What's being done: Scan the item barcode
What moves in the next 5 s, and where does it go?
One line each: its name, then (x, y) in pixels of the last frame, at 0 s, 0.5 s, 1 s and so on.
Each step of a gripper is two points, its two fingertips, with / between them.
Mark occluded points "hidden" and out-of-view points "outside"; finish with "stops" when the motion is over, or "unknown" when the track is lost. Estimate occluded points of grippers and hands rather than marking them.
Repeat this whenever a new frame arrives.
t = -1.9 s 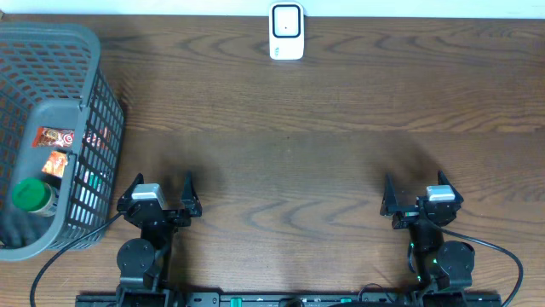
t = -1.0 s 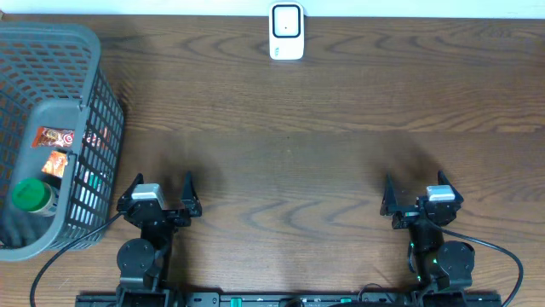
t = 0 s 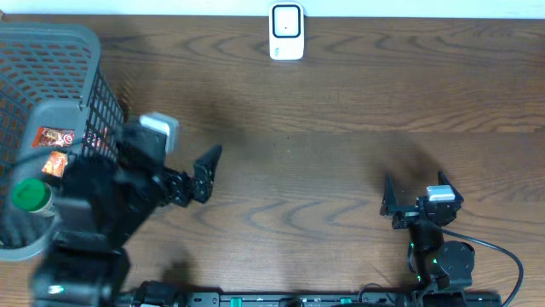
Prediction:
green-lidded jar: (36, 197) (36, 197) (36, 197) (36, 197) (36, 197) (36, 197) (38, 196) hidden (121, 87) (252, 140) (260, 149)
robot's left gripper: (170, 129)/(220, 149) (72, 113)/(136, 101) outside outside outside/(10, 169) (20, 210)/(42, 172) (33, 204)/(46, 183) outside/(9, 139) (108, 95)/(127, 78) (239, 135)/(264, 130) (253, 150)/(274, 140)

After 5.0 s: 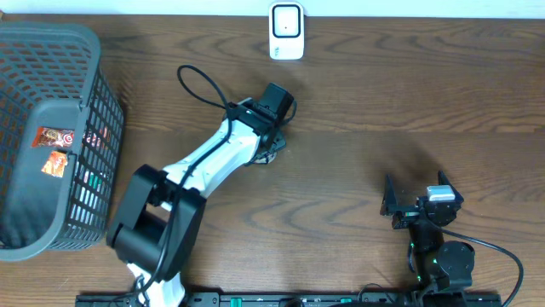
small orange packet: (57, 164) (57, 164) (57, 164) (57, 164) (57, 164) (57, 164) hidden (28, 93) (220, 120) (294, 165) (301, 175)
robot's left gripper: (253, 150)/(274, 140) (233, 134)/(274, 131) outside/(26, 70) (11, 189)/(32, 150) (41, 192)/(61, 158) (44, 185)/(62, 156) (56, 170)/(57, 168) (5, 117)/(6, 115) (213, 111)/(215, 110) (287, 144)/(289, 143) (289, 136)/(312, 128)

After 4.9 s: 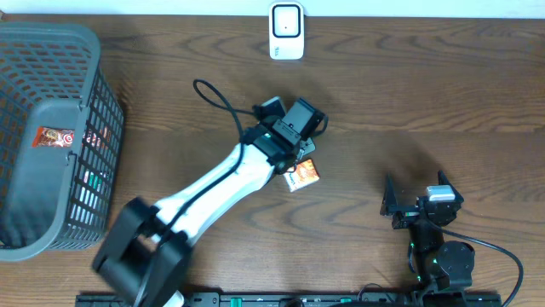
red candy bar: (71, 137) (71, 137) (71, 137) (71, 137) (71, 137) (71, 141) (31, 105) (85, 98) (221, 127) (329, 151) (329, 151)
robot's left gripper: (291, 143)/(301, 138) (123, 67)/(166, 41) outside/(11, 78) (48, 136)/(64, 102) (64, 141)/(70, 129) (67, 153)/(74, 141) (28, 119)/(29, 117) (142, 39)/(145, 38) (310, 115)/(312, 115) (326, 149)/(339, 151) (267, 39)/(312, 36)

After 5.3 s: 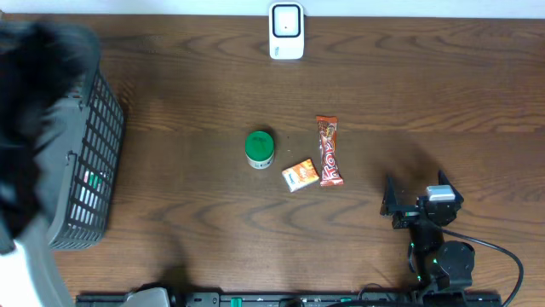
robot's left gripper: (10, 70)/(54, 32) (22, 172)/(43, 134) (65, 204)/(88, 174) (82, 205)/(88, 196) (89, 207)/(95, 199) (95, 207)/(98, 203) (71, 205)/(76, 196) (67, 205)/(83, 175) (56, 194)/(95, 172) (45, 197)/(90, 189) (56, 204)/(99, 199)

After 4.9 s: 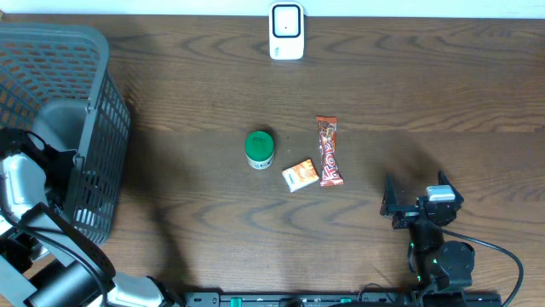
white and green box: (87, 200) (87, 200) (86, 200) (76, 192) (53, 177) (51, 123) (160, 119) (277, 157) (303, 179) (312, 192) (315, 203)
robot's left gripper: (55, 206)/(99, 200) (57, 196)/(100, 191) (62, 185)/(102, 178) (73, 189)/(94, 181) (70, 186)/(84, 179) outside (186, 77)/(201, 79) (294, 142)/(303, 152) (327, 162)/(334, 176) (312, 155)/(323, 185) (310, 133)/(328, 173)

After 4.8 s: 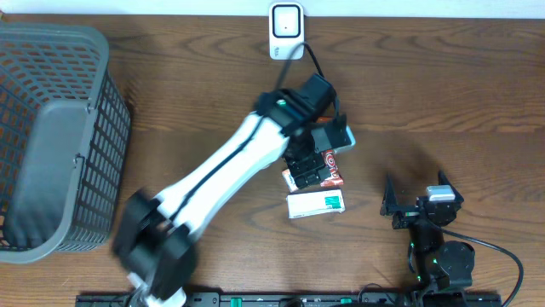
robot's left gripper: (308, 151)/(319, 184) (249, 92)/(296, 125) outside (47, 37)/(129, 49) (32, 80)/(123, 88) (32, 80)/(123, 88) (32, 80)/(123, 88) (32, 80)/(123, 88) (37, 79)/(127, 88) stops
robot's right gripper: (390, 175)/(437, 172) (390, 175)/(437, 172) (389, 176)/(436, 172) (402, 170)/(453, 165) (382, 172)/(430, 151) (320, 195)/(340, 164) (303, 207)/(317, 172) (312, 219)/(327, 183) (311, 222)/(325, 188) (308, 225)/(322, 191) (312, 222)/(325, 199)

